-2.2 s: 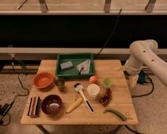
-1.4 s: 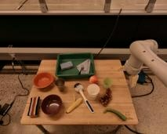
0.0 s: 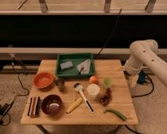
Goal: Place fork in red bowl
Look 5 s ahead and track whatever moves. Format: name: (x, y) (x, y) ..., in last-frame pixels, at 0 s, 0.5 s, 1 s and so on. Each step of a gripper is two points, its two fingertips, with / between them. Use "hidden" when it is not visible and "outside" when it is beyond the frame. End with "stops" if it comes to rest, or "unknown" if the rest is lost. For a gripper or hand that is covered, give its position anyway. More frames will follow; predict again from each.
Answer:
robot's right gripper: (130, 88)/(118, 74) (125, 81)/(113, 68) (111, 71)/(98, 60) (100, 67)/(87, 58) (93, 68)/(79, 60) (89, 68)/(75, 61) (86, 69)/(72, 63) (84, 71)/(70, 66) (84, 72)/(70, 69) (85, 74)/(72, 71) (83, 75)/(76, 74)

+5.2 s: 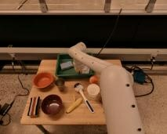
metal fork: (80, 71) (80, 70) (81, 69) (80, 70) (79, 71) (78, 71) (65, 76) (54, 80) (48, 81) (43, 83) (42, 80)
robot's right gripper: (82, 75)/(77, 74) (81, 73)/(80, 72) (81, 70)/(80, 69) (79, 72)/(78, 72) (78, 73)/(77, 73) (77, 73)/(76, 73) (66, 77)/(65, 77) (53, 82)/(51, 82) (47, 85)/(45, 86) (43, 85)/(42, 86) (41, 82)/(40, 82)

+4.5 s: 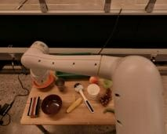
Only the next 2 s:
metal fork: (43, 83) (42, 80) (43, 78) (45, 77) (47, 81)
robot's right gripper: (43, 85)/(42, 86) (41, 82)/(40, 82) (41, 80)/(40, 80) (48, 76)/(40, 79) (52, 78)/(37, 83)

